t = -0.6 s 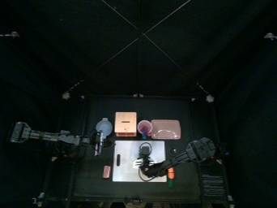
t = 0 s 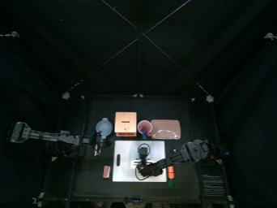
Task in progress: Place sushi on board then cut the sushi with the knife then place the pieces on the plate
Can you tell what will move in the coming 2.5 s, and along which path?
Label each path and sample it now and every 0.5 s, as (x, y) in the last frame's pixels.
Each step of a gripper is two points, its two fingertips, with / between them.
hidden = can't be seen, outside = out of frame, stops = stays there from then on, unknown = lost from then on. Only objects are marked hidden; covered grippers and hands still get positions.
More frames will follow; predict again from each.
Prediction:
right gripper: (138, 160)/(146, 159) (135, 159)/(149, 158) (137, 156)/(150, 149) (139, 153)/(149, 140) (140, 149)/(146, 135) (141, 146)/(143, 130)

